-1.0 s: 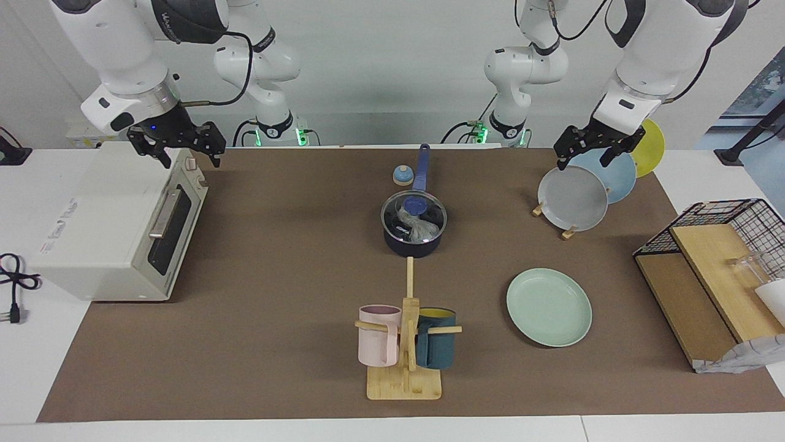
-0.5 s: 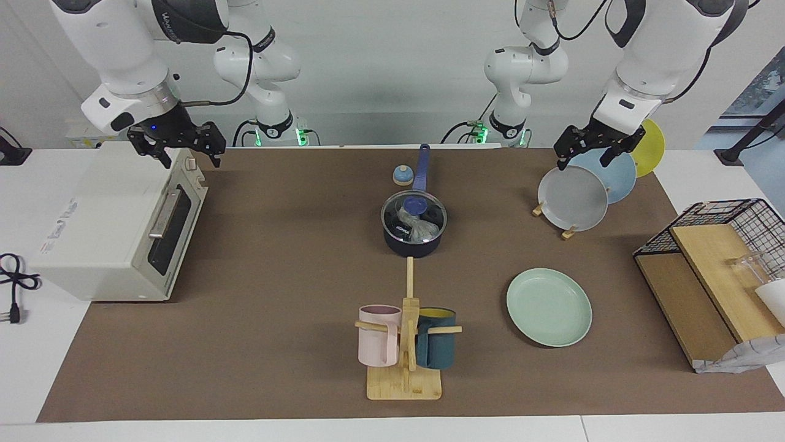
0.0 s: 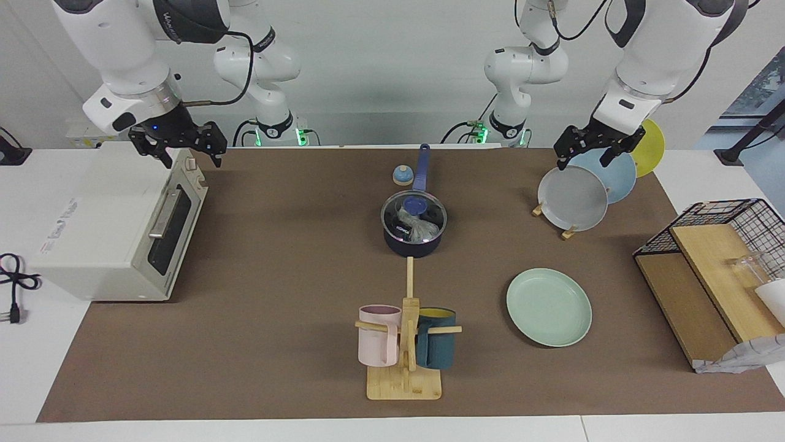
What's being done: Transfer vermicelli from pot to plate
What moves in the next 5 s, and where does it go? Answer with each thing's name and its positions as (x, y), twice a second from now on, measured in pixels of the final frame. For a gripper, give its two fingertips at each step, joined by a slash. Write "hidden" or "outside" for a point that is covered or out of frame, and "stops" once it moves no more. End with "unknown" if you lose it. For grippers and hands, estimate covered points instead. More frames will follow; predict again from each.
glass lid with blue knob: (413, 216) (413, 216) (413, 216) (413, 216) (413, 216) (413, 216) (413, 216) (405, 217) (362, 226) (284, 249) (258, 262)
robot's left gripper: (563, 167)/(603, 163) (563, 167)/(603, 163) (563, 167)/(603, 163) (563, 167)/(603, 163) (563, 167)/(603, 163) (566, 167)/(605, 163) (568, 167)/(607, 163) (566, 168)/(606, 164) (536, 174)/(575, 171) (415, 203)/(449, 201) (400, 217)/(432, 215)
robot's right gripper: (172, 165)/(217, 164) (208, 166)/(254, 162) (310, 180)/(352, 178) (391, 197)/(427, 196) (398, 204)/(433, 205) (396, 208)/(428, 209) (402, 208)/(426, 208) (400, 205)/(424, 205) (344, 221)/(370, 219) (258, 243)/(286, 236) (244, 256)/(270, 249)

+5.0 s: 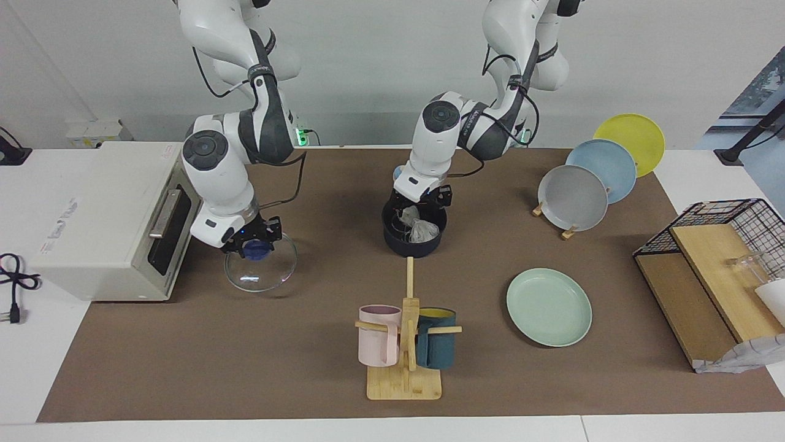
white vermicelli bundle: (418, 226) (418, 226) (420, 226) (430, 218) (504, 215) (540, 235) (547, 264) (554, 293) stops
robot's left gripper: (400, 217)/(432, 214) (394, 222)/(425, 221) (400, 227)/(419, 226) (419, 223)/(426, 222) (509, 196)/(514, 196) (569, 254)/(574, 254) (564, 285)/(569, 285) (556, 291)/(561, 291) (548, 289)/(575, 290) (572, 236)/(610, 233) (569, 152)/(609, 149)
robot's right gripper: (244, 255)/(270, 249) (229, 259)/(254, 253) (234, 258)/(258, 252) (228, 256)/(261, 248) (205, 230)/(245, 222) (186, 174)/(229, 169) (181, 172)/(225, 168) (173, 176)/(217, 173) (170, 175)/(215, 172) stops

